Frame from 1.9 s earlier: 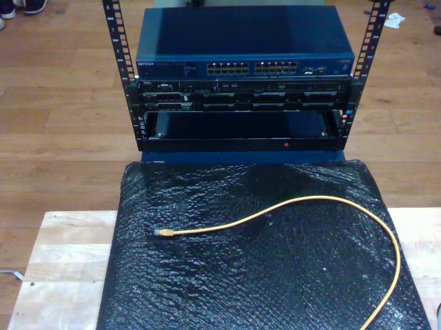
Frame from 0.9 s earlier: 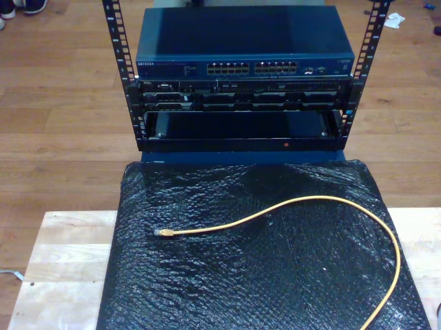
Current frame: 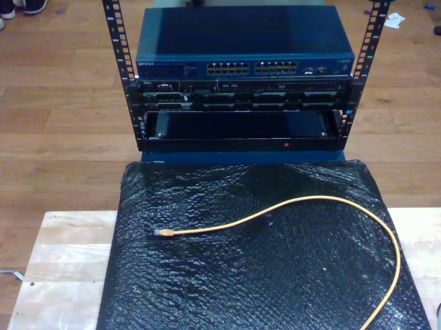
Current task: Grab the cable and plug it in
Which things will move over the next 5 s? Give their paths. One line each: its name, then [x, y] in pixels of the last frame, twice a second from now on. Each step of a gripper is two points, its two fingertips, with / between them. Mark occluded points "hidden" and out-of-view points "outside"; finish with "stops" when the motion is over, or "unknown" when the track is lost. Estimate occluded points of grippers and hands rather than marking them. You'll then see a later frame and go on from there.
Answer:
robot's left gripper: outside outside outside outside outside outside outside outside [59, 311]/outside [73, 297]/outside [75, 298]/outside
robot's right gripper: outside outside outside outside outside outside outside outside outside [408, 192]/[402, 150] [325, 187]/[320, 147]

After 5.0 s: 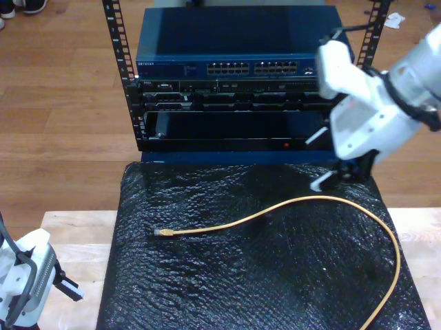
robot's right gripper: [325, 187]/[320, 147] [259, 196]/[255, 160] [202, 221]/[202, 186] [180, 235]/[184, 200] [179, 250]/[183, 217] [181, 247]/[183, 219] [178, 244]/[181, 215] [179, 238]/[181, 216] [180, 235]/[181, 220] [179, 232]/[180, 222] [182, 227]/[182, 221]

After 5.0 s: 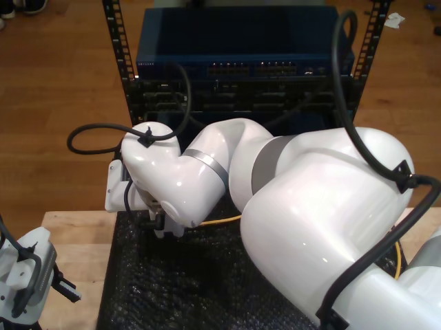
yellow ethernet cable: [311, 197] [330, 193] [350, 193] [373, 205] [385, 221] [387, 227] [383, 228] [380, 228] [376, 228] [373, 228] [372, 228]
robot's left gripper: [73, 298]/outside [74, 300]/outside [78, 298]/outside [118, 271]/[106, 317] [183, 244]/[175, 285] [226, 215]/[221, 256] [253, 186]/[250, 226] [260, 170]/[257, 211] [261, 170]/[259, 209] [262, 176]/[261, 205] [261, 182]/[261, 198]
robot's right gripper: [182, 227]/[182, 221] [191, 206]/[191, 200] [224, 189]/[224, 183] [269, 182]/[269, 177] [307, 202]/[307, 196] [315, 203]/[314, 197] [307, 197]/[307, 191] [305, 200]/[304, 194] [296, 202]/[296, 196] [292, 204]/[291, 198] [290, 206]/[289, 200]

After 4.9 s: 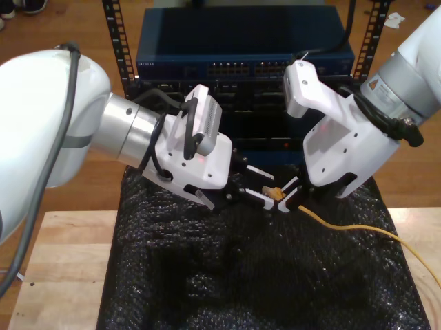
yellow ethernet cable: [372, 228] [372, 229] [372, 229] [372, 230] [370, 229] [365, 228] [361, 229] [355, 231] [349, 228] [345, 223] [341, 218]
robot's left gripper: [264, 183]/[263, 202] [261, 182]/[261, 197] [262, 184]/[261, 198] [263, 189]/[263, 194] [263, 188]/[263, 193] [254, 179]/[254, 183] [247, 175]/[247, 178] [242, 166]/[241, 167] [226, 149]/[224, 150] [219, 149]/[216, 149] [206, 133]/[202, 132]
robot's right gripper: [290, 206]/[289, 199] [290, 206]/[289, 200] [289, 208]/[288, 202] [289, 207]/[288, 201] [289, 211]/[285, 178] [300, 182]/[296, 140] [310, 174]/[301, 120] [308, 151]/[302, 90] [285, 147]/[281, 78] [267, 147]/[262, 75] [230, 160]/[223, 92]

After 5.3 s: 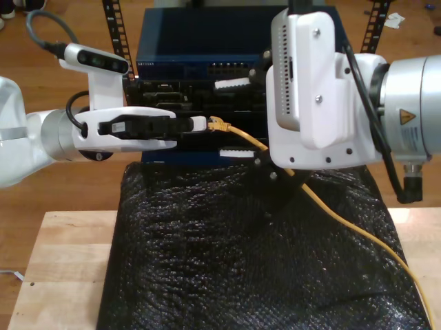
yellow ethernet cable: [338, 217] [338, 213] [336, 218] [342, 207] [345, 205] [350, 200] [352, 197] [375, 182] [400, 177] [419, 177] [425, 183]
robot's left gripper: [203, 130]/[198, 129] [201, 130]/[196, 129] [200, 129]/[195, 128] [199, 130]/[194, 129] [199, 130]/[194, 129] [199, 133]/[187, 130] [207, 123]/[164, 118] [203, 113]/[174, 109] [189, 141]/[185, 146] [142, 155]/[147, 172] [54, 192]/[45, 230]
robot's right gripper: [232, 151]/[227, 90] [231, 140]/[228, 99] [224, 145]/[221, 110] [224, 135]/[222, 114] [223, 133]/[222, 115] [220, 129]/[220, 120] [216, 122]/[216, 113] [272, 83]/[274, 75] [313, 88]/[315, 81] [355, 88]/[358, 82] [361, 96]/[363, 90]

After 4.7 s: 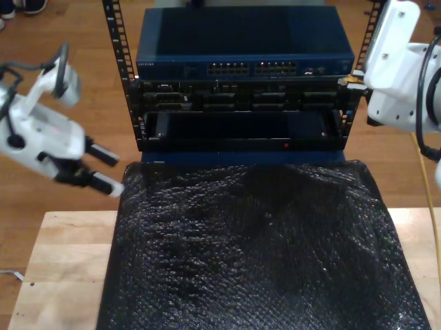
yellow ethernet cable: [425, 179] [425, 186] [422, 187] [419, 188] [413, 188] [393, 195] [380, 202] [381, 202] [385, 201] stops
robot's left gripper: [111, 161]/[114, 186] [21, 219]/outside outside outside outside outside stops
robot's right gripper: [362, 87]/[365, 80] [361, 97]/[363, 91] [358, 99]/[360, 93] [354, 101]/[356, 95] [348, 99]/[350, 92] [316, 104]/[317, 99] [308, 110]/[308, 104] [313, 111]/[314, 106] [324, 101]/[325, 97] [320, 102]/[321, 97] [315, 105]/[315, 100]

